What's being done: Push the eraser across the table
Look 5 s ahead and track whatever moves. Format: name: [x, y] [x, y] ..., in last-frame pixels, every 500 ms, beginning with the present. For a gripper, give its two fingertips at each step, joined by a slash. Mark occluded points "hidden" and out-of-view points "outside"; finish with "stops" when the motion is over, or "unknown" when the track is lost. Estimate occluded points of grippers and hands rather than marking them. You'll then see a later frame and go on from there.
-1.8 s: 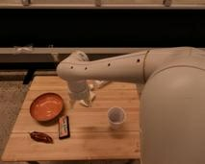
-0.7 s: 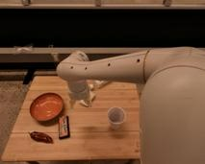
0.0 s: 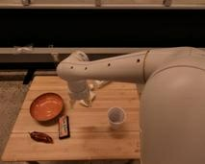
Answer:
robot's right gripper: [72, 108]/[92, 106] [72, 108]/[92, 106] [72, 108]/[92, 106] [72, 108]/[92, 106] [72, 108]/[92, 106] [72, 109]/[92, 107] [63, 122]/[82, 118] [66, 137]/[71, 135] [66, 143]/[68, 143] [64, 146]/[66, 146] [64, 145]/[65, 145]

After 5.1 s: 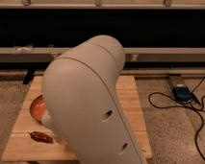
robot's right gripper: [64, 144]/[65, 144] [64, 141]/[66, 140] [63, 138]/[65, 137] [64, 133]/[65, 132] [65, 127]/[67, 127] [65, 124]/[67, 124] stops

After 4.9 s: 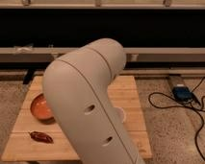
robot's right gripper: [66, 124]/[67, 124] [63, 125]/[64, 124] [61, 127]/[62, 126] [64, 126]/[65, 125] [66, 121]/[67, 121] [64, 119]/[66, 118] [66, 113]/[67, 113] [67, 110]/[69, 109] [68, 104]/[70, 104] [68, 101]/[69, 101] [68, 99]/[70, 99]

